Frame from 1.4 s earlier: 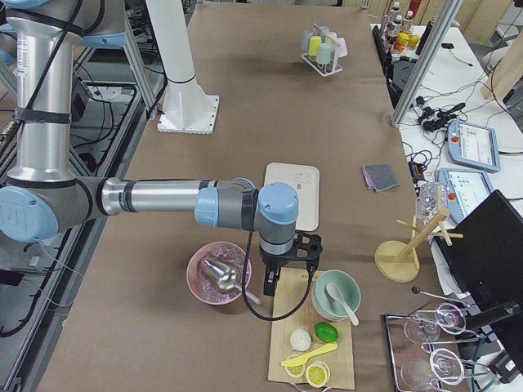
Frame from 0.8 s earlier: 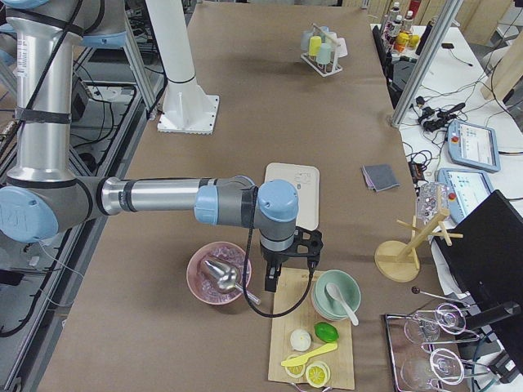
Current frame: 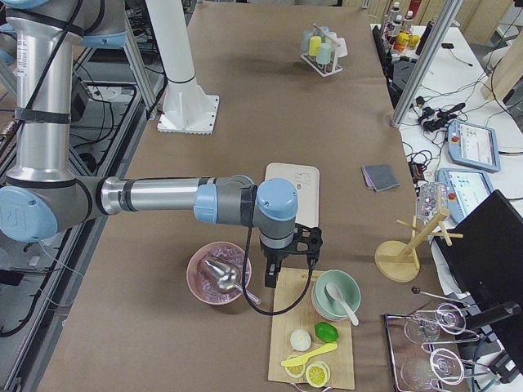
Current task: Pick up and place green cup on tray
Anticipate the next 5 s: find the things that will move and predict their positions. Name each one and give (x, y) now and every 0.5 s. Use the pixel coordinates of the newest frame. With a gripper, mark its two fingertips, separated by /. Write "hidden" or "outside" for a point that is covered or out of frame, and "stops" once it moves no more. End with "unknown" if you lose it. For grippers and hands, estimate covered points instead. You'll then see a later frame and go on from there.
robot's left gripper: outside outside outside outside outside/(305, 1) (310, 15)/(307, 23) (313, 33)/(301, 45) (323, 34)/(307, 41) (328, 42)/(315, 41) (330, 51)/(319, 47) (326, 57)/(316, 52)
robot's right gripper: (279, 253)/(273, 282) (277, 254)/(271, 284) (279, 247)/(274, 277) (279, 244)/(275, 273) (285, 232)/(284, 261) (294, 221)/(293, 247) (301, 212)/(300, 236) (299, 214)/(299, 236) (296, 210)/(295, 228) (291, 218)/(290, 232) (291, 217)/(290, 231)

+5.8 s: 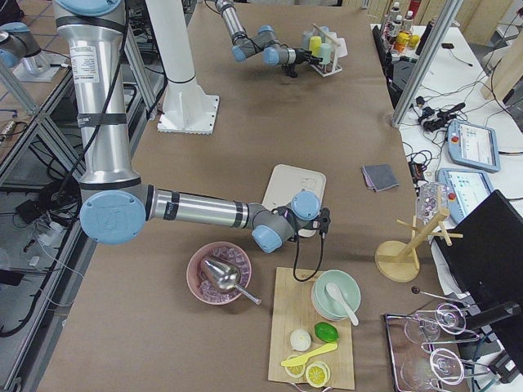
pale green cup: (324, 54) (324, 54) (324, 53) (324, 53) (325, 53) (326, 52) (328, 47) (331, 42) (330, 31) (331, 31) (326, 51)
cream rectangular tray: (293, 200) (291, 199) (289, 198) (290, 189) (294, 172) (297, 155) (294, 137) (291, 119) stops
robot's left gripper: (323, 60)/(313, 53) (325, 60)/(316, 53) (326, 60)/(317, 52) (329, 59)/(319, 51) (330, 60)/(321, 52) (331, 58)/(324, 52) (336, 51)/(329, 46) (336, 47)/(330, 41) (334, 37)/(328, 31) (336, 28)/(330, 27) (333, 50)/(325, 58)
robot's right gripper: (291, 222)/(289, 235) (287, 228)/(286, 241) (287, 228)/(286, 235) (288, 228)/(288, 230) (293, 209)/(293, 210) (299, 174)/(299, 175) (296, 138)/(296, 140) (293, 134)/(293, 135) (297, 133)/(297, 134) (301, 126)/(300, 140) (318, 153)/(319, 173)

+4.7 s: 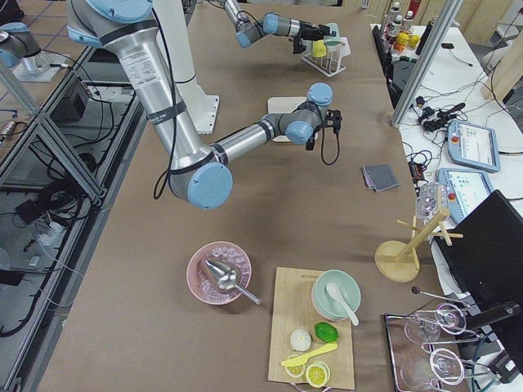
pale green cup: (331, 33) (324, 63) (315, 80) (305, 92) (301, 97) (300, 100) (300, 104) (300, 107) stops
robot's left gripper: (336, 35)/(330, 38) (330, 60)/(321, 70) (321, 80)/(310, 88) (311, 92)/(300, 96) (305, 99)/(294, 102) (307, 105)/(295, 109) stops
robot's right gripper: (308, 131)/(308, 149) (322, 169)/(325, 190) (323, 202)/(329, 225) (300, 236)/(305, 263) (282, 255)/(285, 284) stops

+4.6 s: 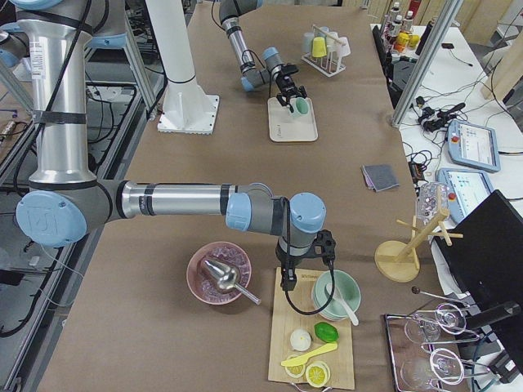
robot's left gripper: (305, 109)/(293, 113) (305, 109)/(293, 113) (306, 108)/(294, 112) (307, 106)/(292, 112) (308, 106)/(292, 111) (311, 99)/(295, 105) (341, 82)/(327, 92) (366, 55)/(356, 69) (366, 27)/(360, 43) (352, 7)/(349, 17) outside/(335, 7)

